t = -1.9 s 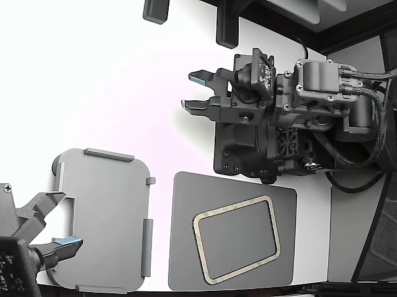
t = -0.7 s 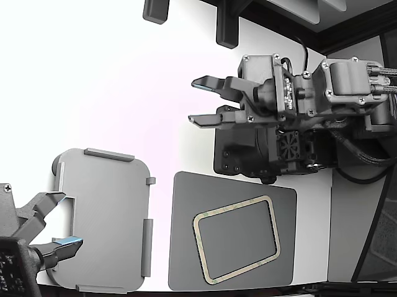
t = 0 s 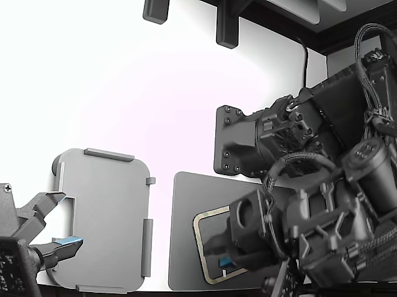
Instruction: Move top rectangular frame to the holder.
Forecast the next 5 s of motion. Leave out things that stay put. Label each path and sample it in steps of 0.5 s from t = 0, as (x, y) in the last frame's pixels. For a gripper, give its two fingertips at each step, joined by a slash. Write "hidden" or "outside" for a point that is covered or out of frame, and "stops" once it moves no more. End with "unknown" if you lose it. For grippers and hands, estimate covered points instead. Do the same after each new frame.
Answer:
beige rectangular frame: (238, 238) (238, 238) (238, 238) (238, 238) (238, 238) (238, 238) (238, 238) (245, 247) (231, 262) (217, 276) (178, 264)
right gripper: (204, 252)/(223, 272) (209, 272)/(228, 283) (204, 271)/(223, 278) (198, 270)/(218, 272) (197, 266)/(215, 265) (198, 265)/(210, 262) (200, 259)/(205, 258) (205, 257)/(211, 257) (195, 244)/(199, 246) (184, 230)/(188, 235) (158, 202)/(160, 208)

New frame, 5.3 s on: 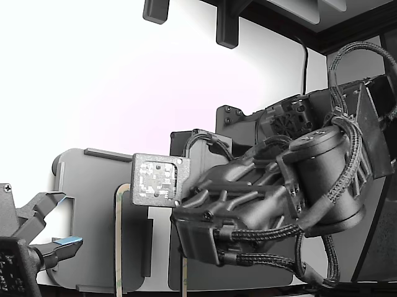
beige rectangular frame: (151, 254) (129, 237) (114, 228) (109, 224) (107, 222) (107, 222) stops
right gripper: (140, 184)/(140, 190) (118, 168)/(117, 174) (101, 159)/(100, 165) (95, 156)/(95, 162) (94, 154)/(93, 161) (93, 154)/(93, 161) (93, 155)/(93, 161) (93, 155)/(92, 161) (92, 155)/(92, 161) (92, 155)/(92, 161) (91, 150)/(90, 165)

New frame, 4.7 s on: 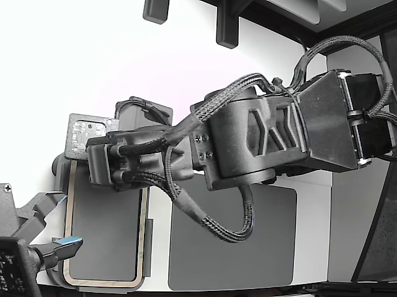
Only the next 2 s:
right gripper: (92, 153)/(91, 162) (91, 147)/(90, 167) (102, 101)/(96, 127) (150, 80)/(143, 106) (179, 67)/(171, 94)

